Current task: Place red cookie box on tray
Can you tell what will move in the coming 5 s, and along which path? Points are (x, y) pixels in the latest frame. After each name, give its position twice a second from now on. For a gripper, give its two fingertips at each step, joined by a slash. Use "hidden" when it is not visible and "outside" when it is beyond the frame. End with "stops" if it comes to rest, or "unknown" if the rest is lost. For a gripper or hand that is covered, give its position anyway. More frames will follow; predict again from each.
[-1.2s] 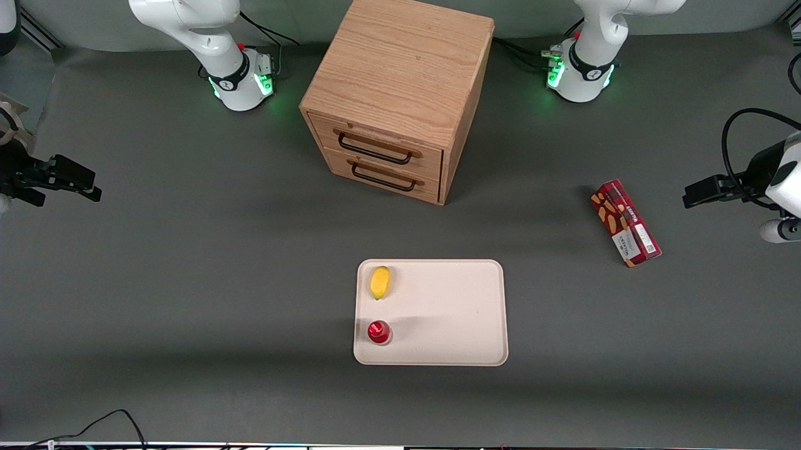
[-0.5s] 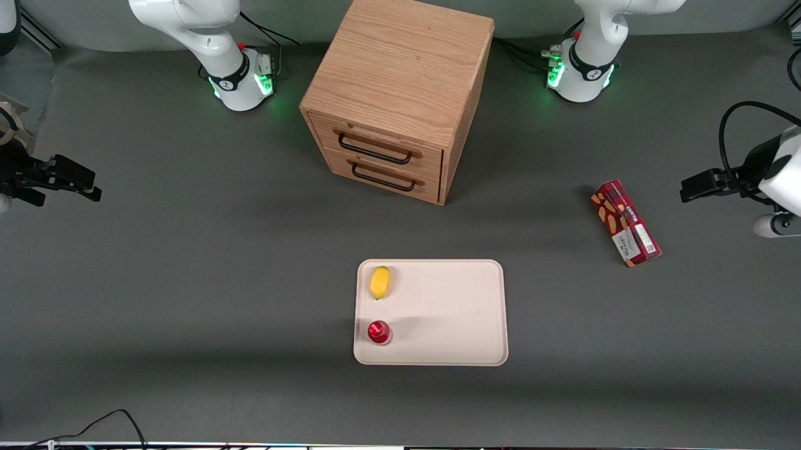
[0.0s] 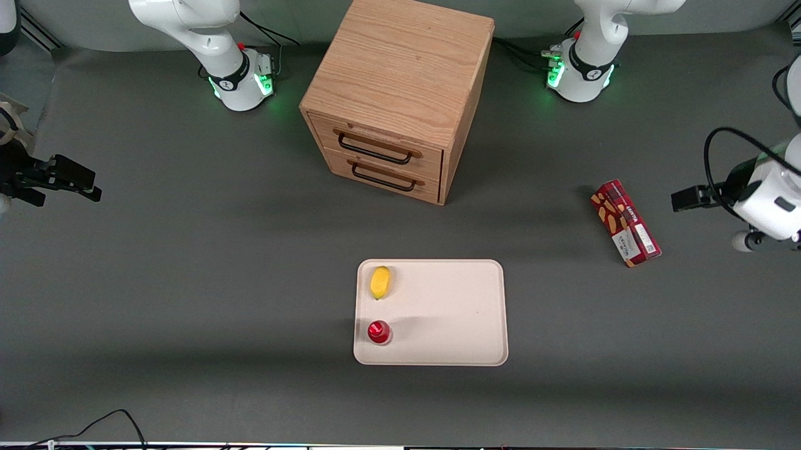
red cookie box: (626, 224) (626, 224) (626, 224) (626, 224) (627, 222) (648, 210) (682, 184) (635, 184) (519, 224) (470, 266) (466, 291)
gripper: (676, 205)/(728, 200) (667, 236)/(710, 228) (637, 239)/(673, 232) (626, 235)/(658, 227) (632, 233)/(641, 230) (644, 228)/(652, 227) (702, 188)/(712, 187) (654, 203)/(664, 202) (517, 233)/(526, 230) (476, 286)/(483, 282) (473, 305)/(480, 302)

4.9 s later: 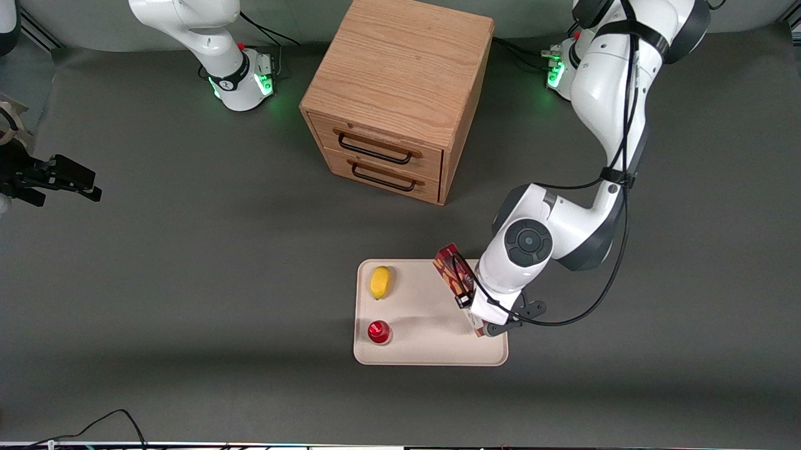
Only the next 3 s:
red cookie box: (466, 289) (467, 300) (466, 306) stops
gripper: (473, 303)/(480, 300) (474, 312)/(482, 310) (472, 319)/(481, 316) (467, 323)/(496, 313) (485, 300)/(522, 286) (592, 263)/(641, 257) (696, 217)/(750, 214)

